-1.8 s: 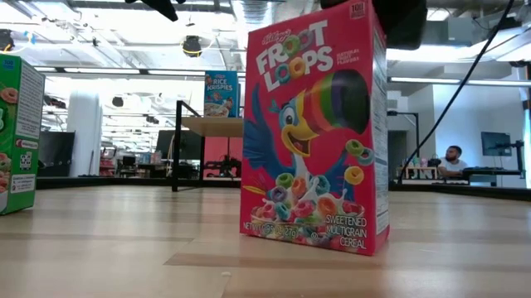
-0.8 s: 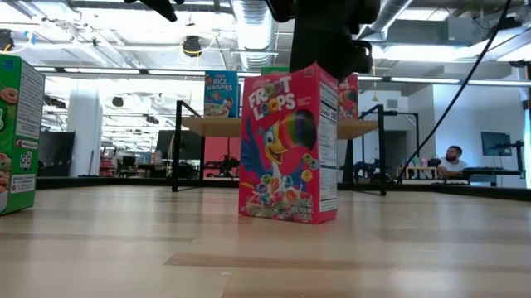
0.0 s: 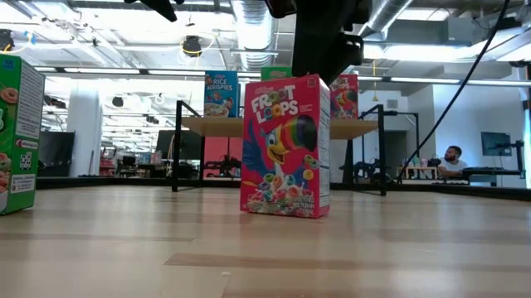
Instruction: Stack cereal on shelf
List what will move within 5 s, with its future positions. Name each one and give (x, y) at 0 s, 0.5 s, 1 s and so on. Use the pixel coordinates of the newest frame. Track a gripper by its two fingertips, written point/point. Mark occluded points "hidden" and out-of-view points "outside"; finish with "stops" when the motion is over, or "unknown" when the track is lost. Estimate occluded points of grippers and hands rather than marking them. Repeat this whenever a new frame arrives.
red Froot Loops cereal box: (285, 147) (286, 147) (286, 147) (286, 147) (286, 147) (285, 147) (285, 147) (285, 147) (285, 147) (286, 147) (297, 129)
robot's right gripper: (299, 78)/(313, 100) (300, 77)/(315, 99) (299, 74)/(314, 97) (297, 73)/(313, 96) (289, 67)/(305, 93) (288, 65)/(307, 94) (290, 78)/(314, 109) (294, 114)/(318, 134) (300, 121)/(320, 138) (311, 123)/(323, 137) (321, 121)/(329, 132)

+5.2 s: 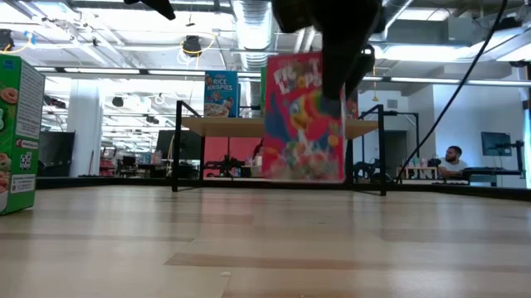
red Froot Loops cereal box: (304, 117) (317, 95) (330, 74) (341, 59) (347, 72) (347, 87) (347, 92) stops
robot's right gripper: (331, 99)/(337, 114) (362, 29)/(358, 49) (358, 27)/(353, 39) (359, 56)/(354, 60) (367, 69)/(362, 72) (364, 83)/(360, 85) (362, 88)/(358, 90) (364, 90)/(357, 92) (369, 79)/(362, 80) (387, 71)/(382, 76) (368, 51)/(361, 66)

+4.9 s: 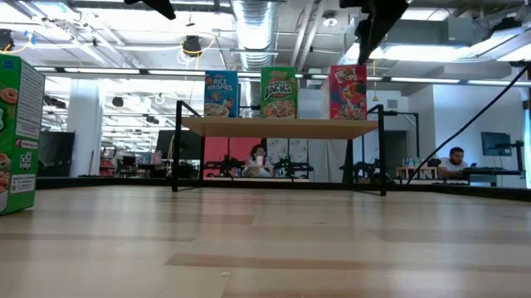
robot's right gripper: (373, 51)/(364, 66) (367, 58)/(363, 70) (363, 62)/(360, 71) (369, 56)/(365, 68) (405, 35)/(402, 56) outside/(448, 18) outside outside outside outside outside

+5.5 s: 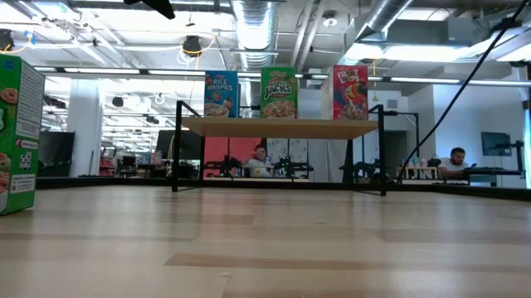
robot's left gripper: (174, 17)/outside (174, 17)/outside (175, 17)/outside (175, 17)/outside (175, 17)/outside (176, 18)/outside (176, 18)/outside (177, 17)/outside (186, 20)/(190, 1) (187, 29)/(193, 3) outside

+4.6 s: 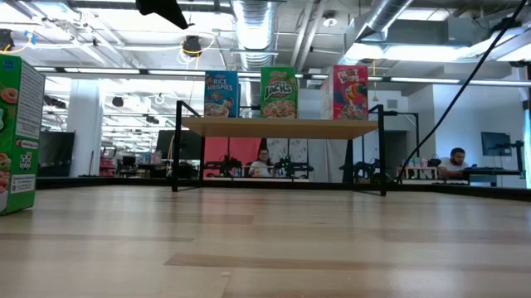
blue Rice Krispies cereal box: hidden hidden (400, 46) (348, 54) (304, 46) (264, 42) (235, 29) (221, 2) (231, 10) stops
robot's left gripper: (187, 28)/(192, 1) outside (207, 3)/outside (223, 27)/outside (222, 44)/(215, 4) (221, 37)/outside (220, 39)/(208, 4) (220, 37)/(209, 6) (219, 33)/(211, 11) stops
robot's right gripper: outside outside/(528, 0) outside/(415, 19) (383, 8)/(365, 32) (339, 6)/(325, 31) (299, 9)/(291, 32) (271, 4)/(268, 27) outside outside/(265, 7) outside/(266, 7) outside/(268, 12)

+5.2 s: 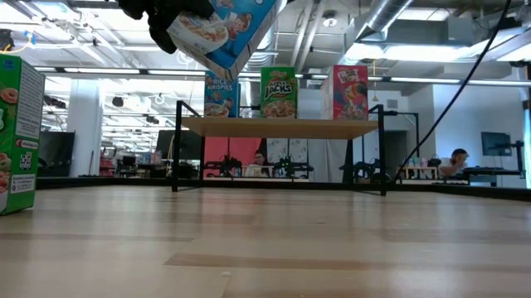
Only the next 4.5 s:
blue Rice Krispies cereal box: (231, 10) (227, 3) hidden (203, 26) (209, 55) (216, 68) (219, 81) (215, 86) (217, 83) (208, 85)
robot's left gripper: (218, 31)/(211, 11) outside outside (196, 45)/(199, 37) (201, 66)/(204, 59) (211, 89)/(215, 82) (211, 91)/(215, 85) (206, 96)/(212, 90) (209, 94)/(214, 89) (207, 99)/(215, 90)
robot's right gripper: outside/(280, 12) outside outside outside outside outside stops

